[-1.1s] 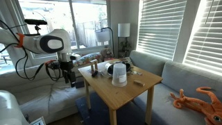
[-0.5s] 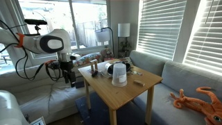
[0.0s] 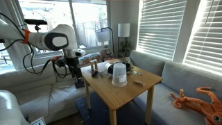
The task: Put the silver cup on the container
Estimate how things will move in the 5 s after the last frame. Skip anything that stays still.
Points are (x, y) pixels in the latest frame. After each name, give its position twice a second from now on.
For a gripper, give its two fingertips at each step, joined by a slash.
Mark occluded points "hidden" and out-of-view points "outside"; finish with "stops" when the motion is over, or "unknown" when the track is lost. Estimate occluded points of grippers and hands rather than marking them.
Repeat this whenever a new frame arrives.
silver cup: (111, 69) (111, 69) (111, 69) (111, 69) (111, 69) (111, 69) (111, 68) (112, 65) (110, 61) (105, 56) (103, 53)
gripper: (80, 82)/(75, 78) (93, 72)/(88, 67) (96, 71)/(90, 66) (101, 68)/(96, 63) (108, 68)/(102, 63) (110, 70)/(106, 64) (111, 69)/(108, 65) (110, 64)/(110, 63) (108, 61)/(108, 60) (101, 55)/(101, 54) (100, 52)/(99, 52)

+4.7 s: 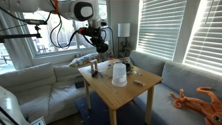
silver cup: (103, 52) (104, 53) (108, 51) (113, 51) (119, 53) (119, 55) (120, 56) stops
gripper: (100, 51)/(99, 51) (100, 52)/(99, 52) (100, 50)/(100, 50) (109, 50)/(109, 50) (114, 51)/(114, 51) (115, 53)/(114, 53) (116, 54)/(115, 54) (117, 54)/(114, 55) (117, 47)/(108, 48) (110, 33)/(100, 37) (98, 35)/(88, 37)

